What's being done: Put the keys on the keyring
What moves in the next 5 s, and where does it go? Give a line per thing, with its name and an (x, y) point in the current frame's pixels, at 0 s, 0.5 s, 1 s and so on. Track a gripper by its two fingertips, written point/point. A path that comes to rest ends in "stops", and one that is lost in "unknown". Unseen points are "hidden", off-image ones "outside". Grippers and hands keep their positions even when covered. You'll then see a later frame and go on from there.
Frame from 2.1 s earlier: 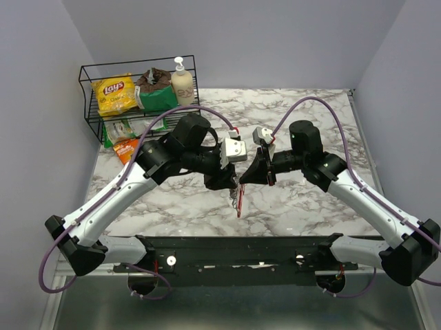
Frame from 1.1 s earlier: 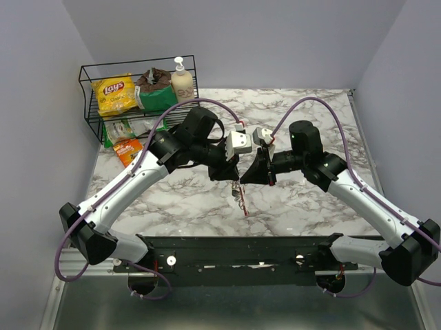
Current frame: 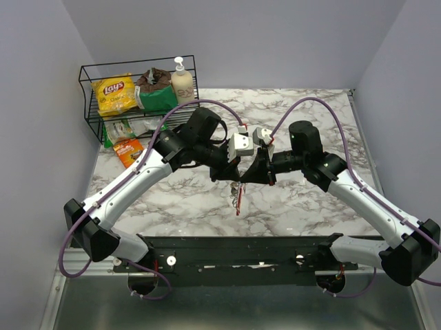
red-handled keyring with tagged keys: (238, 197) (239, 197) (240, 195) (241, 191) (243, 189) (243, 188) (244, 189) (248, 191) (243, 190) stops
robot's right gripper: (240, 180)/(240, 180) (240, 180)/(240, 180) (241, 179)/(241, 179) (243, 178)/(246, 162) (245, 180)/(248, 165) (246, 177)/(246, 171) (246, 177)/(246, 177) (245, 179)/(245, 179) (247, 184)/(249, 169) (249, 181)/(249, 170) (246, 179)/(245, 175)

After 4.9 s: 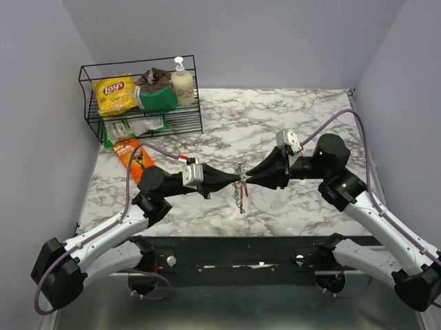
red-handled keyring with tagged keys: (240, 190) (240, 193) (238, 195) (239, 195) (241, 195) (242, 197) (242, 199) (244, 200) (245, 199) (246, 203) (246, 216)
robot's left gripper: (241, 177)/(241, 177) (241, 178)/(241, 178) (241, 179)/(241, 179) (241, 170)/(242, 180) (240, 161)/(242, 178) (244, 167)/(244, 179) (247, 177)/(247, 185) (251, 179)/(251, 183) (252, 182)/(252, 183) stops
robot's right gripper: (246, 180)/(246, 174) (244, 180)/(244, 177) (243, 180)/(243, 180) (243, 181)/(243, 181) (246, 179)/(246, 179) (249, 183)/(249, 183) (249, 184)/(249, 184) (250, 184)/(250, 184) (251, 182)/(251, 182) (252, 183)/(254, 177) (256, 181)/(261, 165)

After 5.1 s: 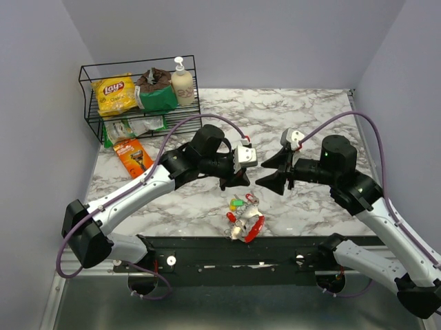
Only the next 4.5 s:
red-handled keyring with tagged keys: (246, 219) (246, 219) (246, 219) (246, 219) (246, 219) (246, 219) (244, 210) (240, 194) (243, 184) (243, 184)
robot's left gripper: (250, 184)/(250, 184) (240, 177)/(241, 178) (206, 162)/(220, 170) (199, 156)/(214, 161) (200, 158)/(215, 163) (201, 159)/(216, 163) (201, 159)/(216, 164) (201, 157)/(216, 162) (197, 154)/(214, 159) (176, 147)/(195, 145)
robot's right gripper: (256, 181)/(261, 165) (250, 188)/(256, 175) (240, 213)/(248, 205) (240, 217)/(241, 217) (245, 220)/(245, 220) (249, 220)/(249, 220) (247, 217)/(247, 217) (247, 183)/(247, 183) (247, 170)/(247, 170) (247, 146)/(266, 137)

